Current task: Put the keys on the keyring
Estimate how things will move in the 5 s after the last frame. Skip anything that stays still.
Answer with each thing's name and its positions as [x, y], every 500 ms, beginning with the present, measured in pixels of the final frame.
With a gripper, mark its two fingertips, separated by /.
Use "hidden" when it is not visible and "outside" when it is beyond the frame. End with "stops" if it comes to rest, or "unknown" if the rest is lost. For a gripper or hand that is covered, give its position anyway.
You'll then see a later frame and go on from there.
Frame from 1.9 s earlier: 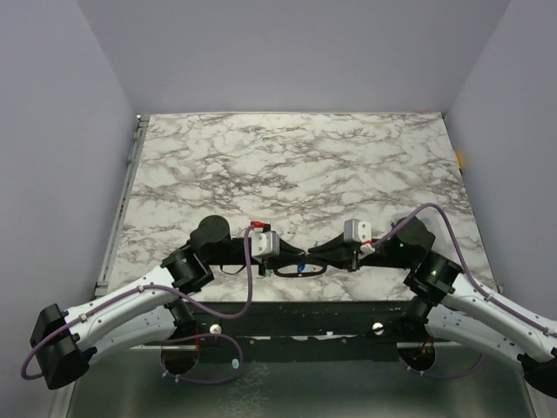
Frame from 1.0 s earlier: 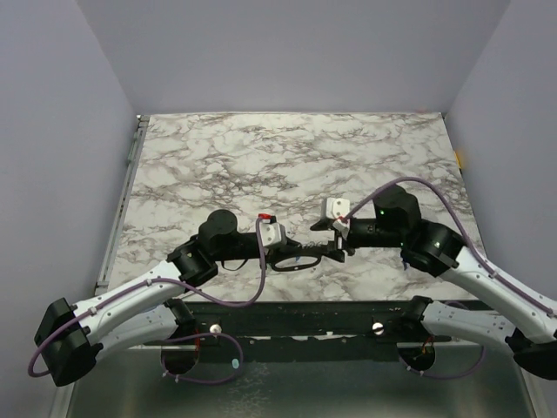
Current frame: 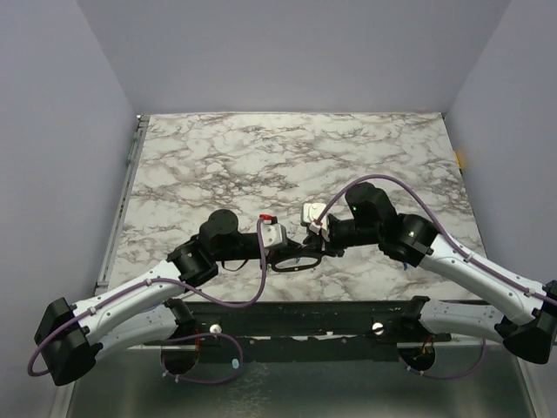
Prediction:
grey metal keyring plate: [296, 259] [296, 258] [301, 254] [306, 249] [305, 246] [298, 246] [299, 246] [303, 247] [304, 247] [306, 247] [307, 242]
blue-tagged key: [298, 259] [298, 260] [304, 256] [309, 252] [308, 247] [301, 248] [301, 246] [304, 247] [304, 247] hidden hidden
robot's left gripper: [302, 249]/[303, 250] [301, 248]/[302, 251] [294, 230]/[298, 250] [302, 239]/[302, 240] [302, 232]/[302, 233] [294, 216]/[298, 243] [296, 202]/[301, 236] [312, 204]/[312, 239] [312, 214]/[310, 244] [317, 221]/[314, 246] [314, 233]/[314, 240]
robot's right gripper: [303, 248]/[303, 244] [302, 246]/[302, 246] [309, 243]/[309, 243] [316, 236]/[316, 236] [315, 229]/[315, 229] [311, 230]/[311, 230] [310, 232]/[310, 232] [313, 231]/[313, 231] stops

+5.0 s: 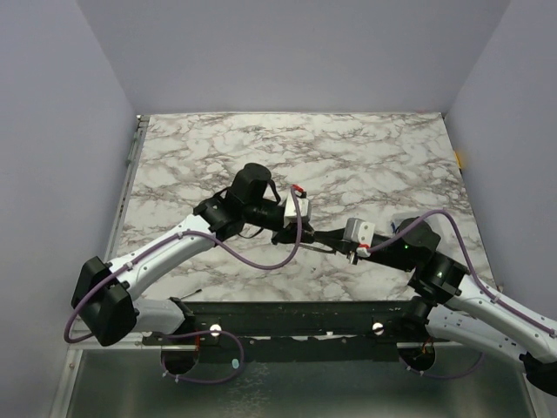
grey metal keyring plate: [307, 241] [303, 241] [299, 248] [289, 250] [287, 247] [291, 247] [292, 247] [293, 244] [303, 238] [315, 235] [326, 234]
blue-tagged key: hidden hidden hidden hidden hidden [305, 241] [304, 243] [305, 240] hidden hidden [329, 230]
robot's left gripper: [314, 234]/[314, 239] [315, 234]/[314, 240] [311, 233]/[310, 239] [300, 250]/[299, 257] [299, 246]/[298, 251] [301, 246]/[300, 251] [302, 247]/[301, 252] [301, 246]/[300, 251] [301, 235]/[301, 241] [303, 219]/[307, 254] [311, 205]/[316, 238]
robot's right gripper: [314, 234]/[314, 234] [317, 233]/[321, 223] [317, 242]/[323, 220] [311, 230]/[326, 206] [328, 270]/[334, 242] [320, 264]/[322, 239] [314, 253]/[316, 241] [316, 247]/[318, 240] [320, 235]/[323, 228] [326, 230]/[328, 222] [333, 230]/[334, 223]

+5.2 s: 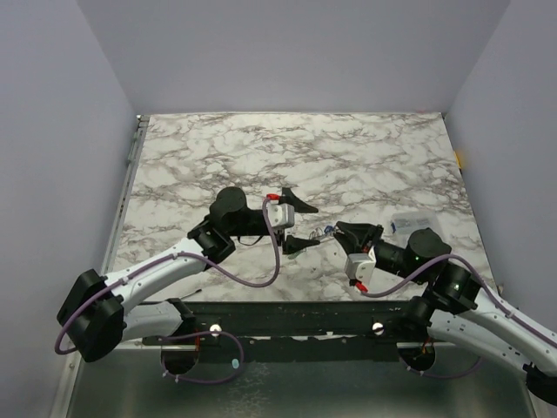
grey metal keyring plate: [330, 234] [329, 235] [327, 235] [324, 233] [297, 219] [285, 220] [251, 192] [250, 192] [293, 205] [292, 223] [284, 220]
blue-tagged key: [329, 230] [330, 231] [332, 232] hidden hidden hidden hidden hidden hidden [298, 226] [288, 221]
green-tagged key: hidden hidden [294, 256] hidden hidden hidden hidden hidden [283, 233] [278, 250] [258, 238]
robot's left gripper: [319, 212]/[320, 242] [334, 224]/[332, 256] [337, 227]/[337, 234] [331, 223]/[333, 231] [314, 209]/[316, 215] [294, 210]/[296, 216] [253, 178]/[257, 183] [257, 175]/[262, 179] [295, 182]/[309, 210] [231, 165]/[263, 169] [196, 187]/[225, 187]
robot's right gripper: [334, 231]/[335, 224] [333, 234]/[334, 228] [333, 234]/[334, 227] [334, 232]/[337, 225] [342, 240]/[356, 213] [345, 208]/[367, 205] [342, 210]/[364, 211] [363, 199]/[390, 204] [385, 206]/[414, 212] [384, 197]/[412, 205] [356, 200]/[386, 203]

